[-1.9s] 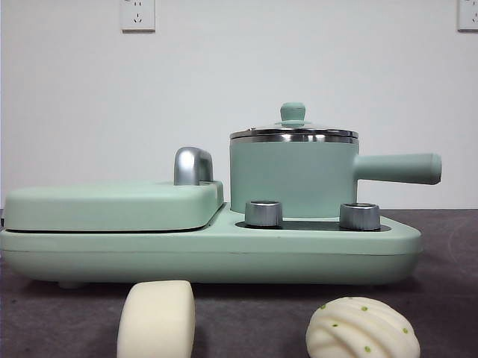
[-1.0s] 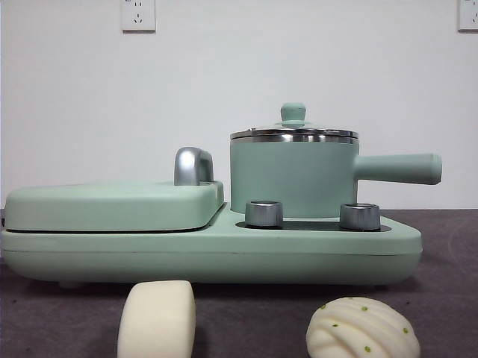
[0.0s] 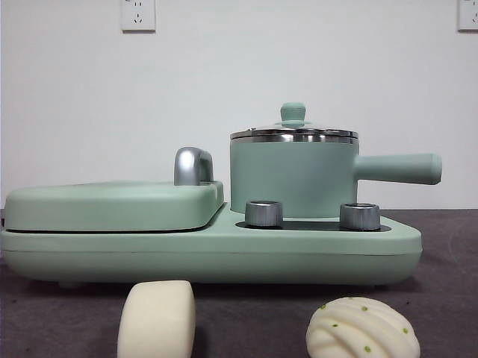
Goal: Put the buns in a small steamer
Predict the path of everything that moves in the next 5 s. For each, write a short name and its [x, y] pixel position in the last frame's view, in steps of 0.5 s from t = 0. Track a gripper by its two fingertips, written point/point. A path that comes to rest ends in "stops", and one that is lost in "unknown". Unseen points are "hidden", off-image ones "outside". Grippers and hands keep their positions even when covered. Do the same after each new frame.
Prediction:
glass lid with green knob: [294, 126] [294, 126] [294, 126] [294, 126] [294, 126] [294, 126] [294, 126] [294, 126] [294, 126] [269, 90] [181, 95]
left gripper: outside outside [93, 21]/[127, 0] [173, 54]/[220, 9] [238, 81]/[291, 47] [272, 106]/[325, 87] [275, 119]/[314, 109] [280, 121]/[308, 115] [282, 121]/[306, 117] [257, 78]/[280, 74] [172, 84]/[192, 82]

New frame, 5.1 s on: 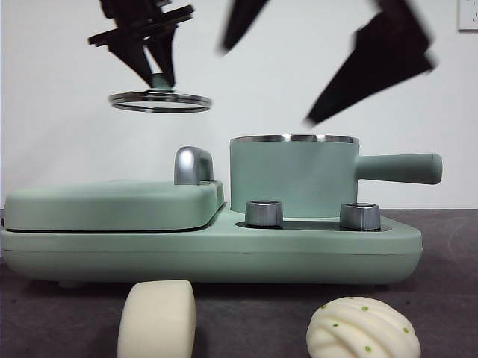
glass lid with green knob: [161, 98] [119, 101] [119, 101] [119, 101] [119, 101] [119, 101] [119, 101] [121, 100] [134, 99] stops
plain white rectangular bun: [157, 324] [158, 321] [201, 186] [250, 121] hidden hidden hidden hidden hidden hidden hidden
swirled bun with green specks: [363, 334] [363, 334] [363, 334] [363, 334] [363, 334] [363, 334] [363, 334] [363, 334] [363, 334] [363, 334] [355, 299]
left gripper: [152, 87]/[173, 85] [111, 90]/[131, 89] [111, 90]/[131, 89] [111, 90]/[131, 89] [111, 90]/[131, 89] [111, 90]/[131, 89] [111, 90]/[132, 89] [114, 90]/[135, 89] [125, 90]/[146, 88] stops
right gripper: [224, 51]/[309, 122] [100, 309]/[224, 304] [167, 184]/[234, 181] [232, 124]/[266, 123] [258, 146]/[287, 145] [253, 154]/[296, 157] [248, 74]/[303, 88] outside [330, 199]/[416, 199] [315, 335]/[399, 304] [333, 316]/[384, 291]

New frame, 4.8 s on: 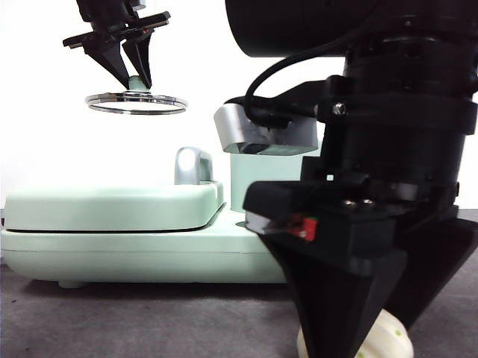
glass lid with green knob: [137, 99] [137, 99] [137, 99] [137, 99] [137, 99] [137, 99] [156, 98] [210, 93] [273, 81] [291, 107] [297, 121]
swirled bun with green specks: [356, 339] [354, 250] [331, 181] [313, 128] hidden hidden hidden hidden hidden hidden hidden
left gripper: [128, 89]/[149, 88] [128, 89]/[149, 88] [128, 89]/[149, 88] [128, 89]/[149, 88] [128, 89]/[149, 88] [129, 89]/[150, 88] [147, 88]/[168, 86] [200, 81]/[222, 78] [260, 67]/[286, 64] [278, 96]/[304, 93] [284, 115]/[309, 112]
right gripper: [329, 357]/[388, 337] [337, 266]/[379, 236] [319, 192]/[352, 174] [304, 142]/[331, 134] [303, 166]/[332, 159] [293, 140]/[331, 140] outside outside outside outside outside

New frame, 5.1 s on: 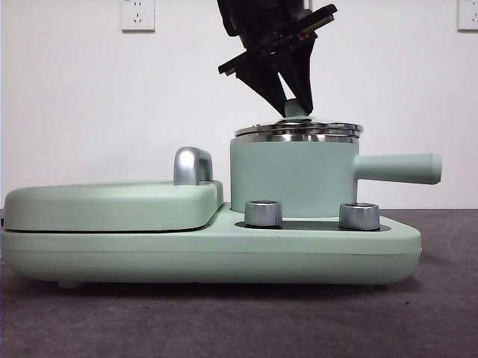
left gripper: [285, 117]/[310, 114] [281, 120]/[306, 117] [248, 97]/[311, 77] outside outside outside outside outside outside outside outside

